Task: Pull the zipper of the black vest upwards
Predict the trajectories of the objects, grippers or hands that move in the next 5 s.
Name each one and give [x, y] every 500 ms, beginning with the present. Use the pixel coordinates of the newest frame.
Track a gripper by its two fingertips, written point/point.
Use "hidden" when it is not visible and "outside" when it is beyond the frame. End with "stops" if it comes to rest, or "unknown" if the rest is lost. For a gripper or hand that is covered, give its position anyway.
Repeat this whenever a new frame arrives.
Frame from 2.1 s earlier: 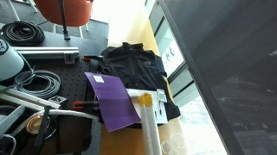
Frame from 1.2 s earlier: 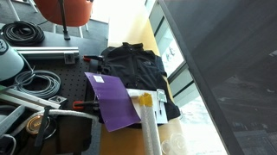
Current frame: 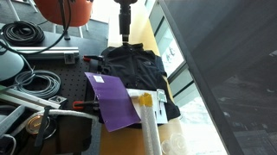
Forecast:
zipper pull: [136, 84] [136, 84] [136, 84] [136, 84] [136, 84] [136, 84] [136, 84] [137, 84] [137, 84] [136, 79] [136, 74]
gripper: [126, 41]/[126, 28] [132, 66]/[131, 53] [143, 80]/[141, 68] [143, 82]/[141, 72] [141, 85]/[139, 74] [137, 86]/[136, 76] [138, 86]/[137, 76] [138, 85]/[138, 81] [139, 84]/[138, 83] [138, 78]/[138, 77] [136, 71]/[136, 71]

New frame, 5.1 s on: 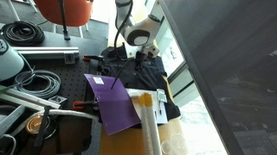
zipper pull: [135, 73] [135, 63] [133, 56] [133, 51] [133, 48] [133, 45] stops
gripper: [136, 70]/[136, 70] [135, 63]/[135, 63] [134, 57]/[134, 57] [134, 52]/[133, 52] [132, 47]/[132, 46] [133, 45]/[133, 45] [133, 41]/[133, 41] [134, 42]/[134, 41] [133, 41]/[133, 41] [132, 52]/[130, 50] [140, 57]/[134, 50]

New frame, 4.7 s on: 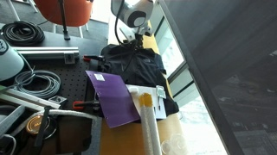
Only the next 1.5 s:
gripper: [134, 54]/[131, 50] [143, 59]/[136, 50] [148, 56]/[140, 44] [150, 53]/[142, 41]

